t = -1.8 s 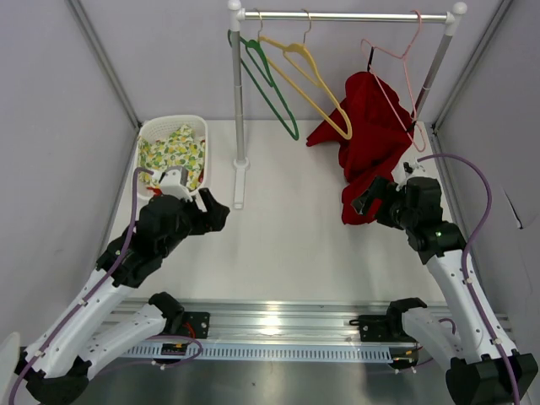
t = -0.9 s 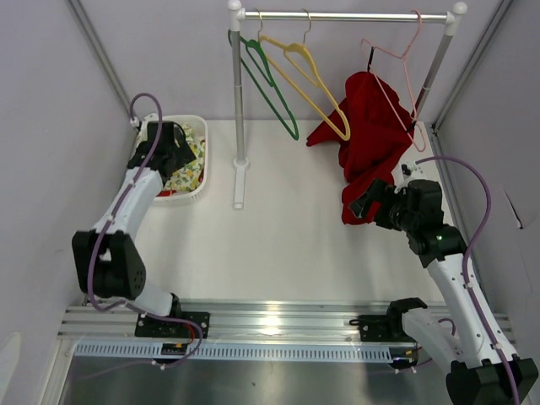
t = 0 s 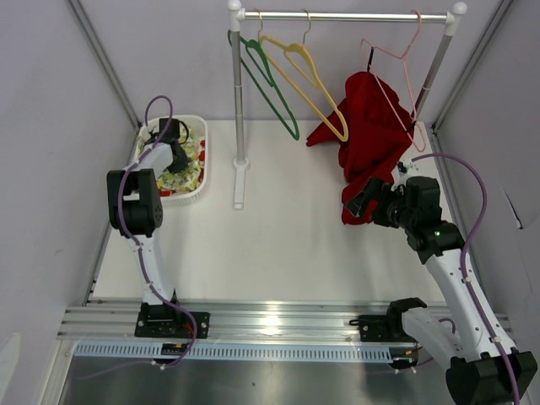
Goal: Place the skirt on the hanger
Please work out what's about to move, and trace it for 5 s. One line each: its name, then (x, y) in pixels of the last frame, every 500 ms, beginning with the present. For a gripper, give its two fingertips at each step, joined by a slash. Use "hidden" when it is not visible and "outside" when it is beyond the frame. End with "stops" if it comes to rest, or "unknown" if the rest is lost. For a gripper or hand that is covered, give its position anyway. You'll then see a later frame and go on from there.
lemon-print skirt: (171, 158) (177, 147) (192, 141) (214, 180) (257, 224) (281, 241) (281, 241) (281, 241) (278, 236) (271, 230) (263, 232)
robot's left gripper: (181, 171)/(181, 171) (168, 138)/(168, 138) (190, 118)/(190, 118) (199, 134)/(199, 134) (267, 189)/(269, 189) (258, 193)/(279, 196) (223, 235)/(245, 233) (220, 242)/(239, 237) (239, 217)/(239, 217) (252, 184)/(252, 184) (231, 189)/(231, 189)
robot's right gripper: (347, 204)/(371, 211) (346, 204)/(370, 210) (344, 202)/(367, 207) (343, 202)/(366, 208) (340, 203)/(364, 207) (321, 224)/(345, 226) (324, 245)/(346, 249) (319, 245)/(336, 248) (334, 242)/(336, 243) (335, 237)/(344, 239) (318, 237)/(335, 240)

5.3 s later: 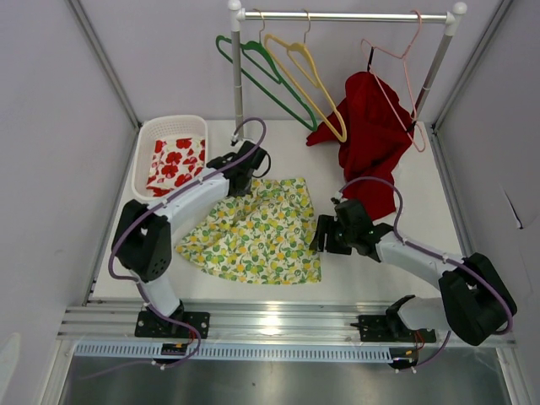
lemon-print skirt: (256, 233) (256, 243) (264, 255) (265, 256) (265, 256) (262, 252) (270, 244) (280, 235) (280, 226) (288, 153) (281, 216)
yellow hanger: (306, 82) (306, 82) (306, 82) (305, 82) (305, 82) (307, 82) (307, 82) (307, 82) (306, 81) (298, 79) (286, 76)
robot's left gripper: (235, 190)/(235, 190) (233, 204)/(233, 204) (228, 223)/(231, 224) (215, 205)/(235, 205) (213, 210)/(228, 210) (229, 196)/(229, 196) (239, 139)/(239, 139) (241, 161)/(241, 161) (239, 174)/(239, 174) (237, 128)/(237, 128) (229, 231)/(245, 229)
robot's right gripper: (311, 247)/(327, 249) (323, 255)/(323, 255) (327, 253)/(344, 256) (304, 199)/(320, 202) (296, 194)/(310, 197) (310, 199)/(310, 199) (343, 140)/(343, 140) (350, 168)/(350, 168) (346, 182)/(346, 182) (350, 129)/(350, 129) (340, 231)/(354, 238)

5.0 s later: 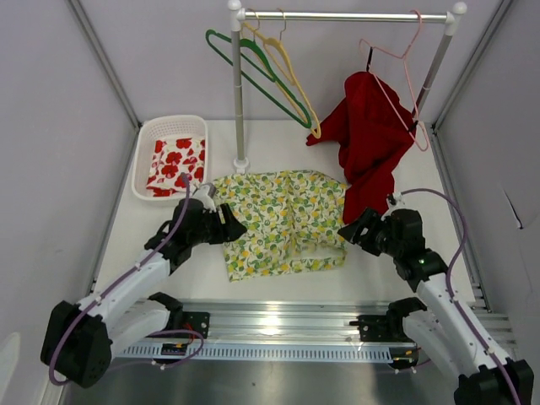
robot's left gripper: (229, 231)/(245, 229) (229, 211)/(242, 209) (228, 194)/(242, 192) (230, 196)/(244, 194) (231, 197)/(245, 196) (230, 197)/(245, 196) (231, 198)/(245, 197) stops
robot's right gripper: (340, 231)/(354, 238) (344, 212)/(359, 219) (336, 182)/(353, 187) (300, 69)/(320, 74) (270, 63)/(290, 65) (283, 68)/(295, 69) (286, 75)/(297, 75) (292, 56)/(302, 56) (282, 62)/(302, 61) (268, 59)/(292, 58) (278, 68)/(289, 68)

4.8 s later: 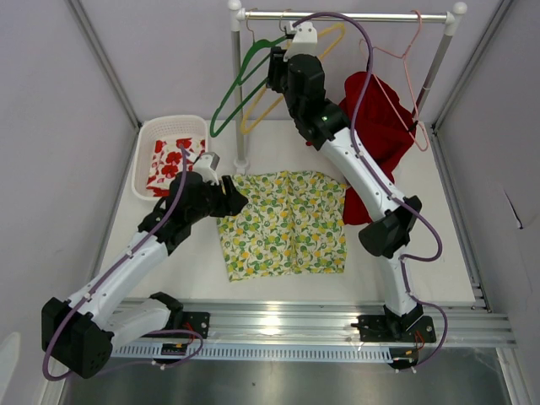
yellow hanger: (289, 74) (292, 78) (293, 78) (309, 76) (307, 79) (315, 88) (329, 103) (334, 180) (308, 250) (288, 274) (283, 276)
robot's left gripper: (232, 200)/(247, 200) (233, 201)/(248, 201) (234, 201)/(249, 202) (234, 201)/(248, 202) (234, 201)/(248, 202) (234, 201)/(248, 202) (233, 201)/(248, 202) (231, 201)/(247, 201) (228, 219)/(243, 221) (230, 248)/(243, 249) (225, 269)/(239, 269)
robot's right gripper: (272, 65)/(287, 64) (286, 69)/(292, 68) (291, 62)/(300, 61) (307, 51)/(309, 51) (305, 54)/(305, 54) (308, 50)/(308, 50) (327, 61)/(327, 61) (353, 148)/(353, 148) (299, 241)/(299, 241) (275, 257)/(275, 257) (271, 259)/(271, 259)

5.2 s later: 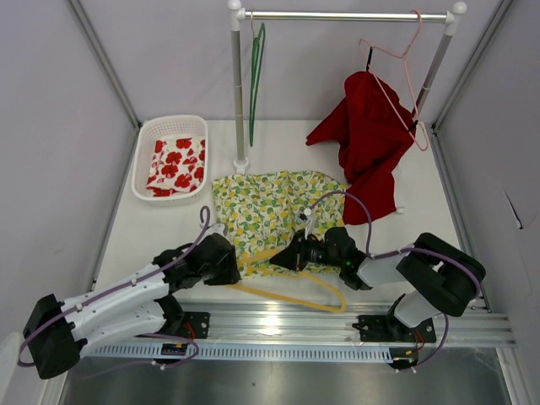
lemon-print skirt: (282, 224) (282, 224) (280, 223) (276, 223) (274, 224) (271, 224) (269, 224) (269, 221) stops
yellow hanger: (281, 276) (282, 278) (280, 275) (281, 265) (286, 262) (291, 262) (291, 262) (288, 259) stops
robot's left gripper: (225, 277)/(239, 276) (227, 277)/(240, 276) (237, 269)/(237, 269) (225, 270)/(225, 270) (215, 260)/(215, 260) (206, 250)/(206, 250) (197, 243)/(197, 243) (185, 243)/(198, 238) (231, 237)/(250, 238) (275, 256)/(296, 263) (290, 263)/(305, 269)
robot's right gripper: (271, 258)/(271, 258) (273, 259)/(273, 259) (275, 257)/(275, 257) (279, 245)/(279, 245) (289, 242)/(289, 242) (297, 243)/(297, 243) (297, 244)/(297, 244) (297, 242)/(297, 242) stops

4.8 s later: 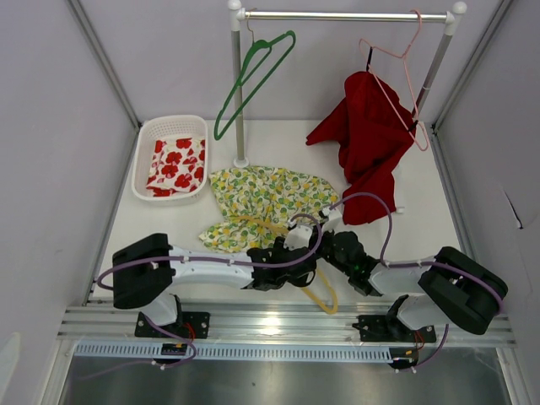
lemon-print skirt: (269, 219) (269, 219) (268, 219) (270, 221) (274, 225) (283, 235) (295, 240) (306, 242) stops
yellow hanger: (287, 256) (288, 256) (289, 256) (289, 256) (291, 254) (292, 254) (295, 252) (301, 251) stops
robot's left gripper: (286, 262)/(305, 270) (295, 265)/(306, 269) (290, 270)/(301, 274) (299, 268)/(299, 268) (297, 285)/(297, 285) (297, 324)/(300, 327) (274, 268)/(278, 269) (257, 268)/(257, 268) (257, 279)/(260, 279) (267, 268)/(277, 267) (276, 280)/(276, 280)
robot's right gripper: (295, 239)/(295, 239) (297, 239)/(297, 239) (293, 240)/(293, 240) (293, 239)/(293, 239) (295, 236)/(295, 236) (295, 237)/(295, 237) (300, 236)/(300, 236) (306, 237)/(306, 237) stops

